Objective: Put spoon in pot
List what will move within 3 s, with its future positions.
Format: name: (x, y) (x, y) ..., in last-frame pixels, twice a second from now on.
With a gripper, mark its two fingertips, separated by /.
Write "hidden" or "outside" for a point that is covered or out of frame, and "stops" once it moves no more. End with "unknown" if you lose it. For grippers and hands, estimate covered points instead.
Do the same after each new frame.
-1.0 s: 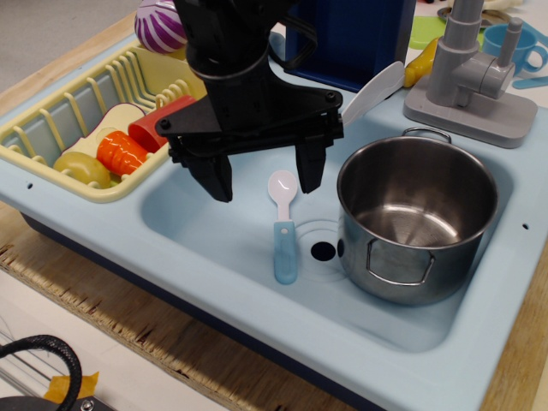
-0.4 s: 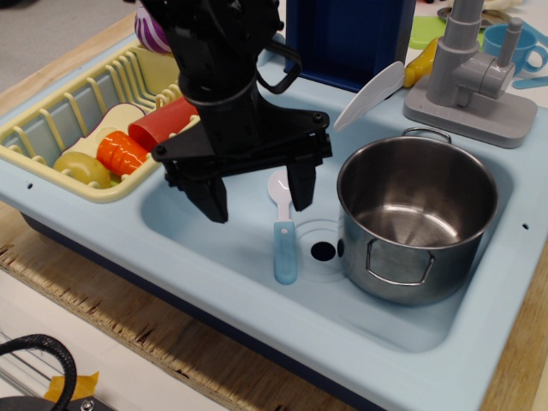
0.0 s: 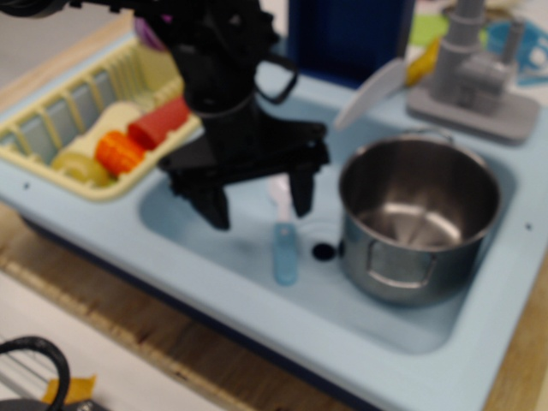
white spoon with blue handle: (284, 228) (284, 228) (284, 228) (283, 232) (280, 239) (251, 196) (277, 155)
black gripper: (223, 229)/(303, 216) (231, 233)/(306, 223) (233, 247)/(307, 237) (254, 241)/(305, 235) (266, 241)/(294, 239) (235, 199)/(264, 197) (259, 156)/(290, 151)

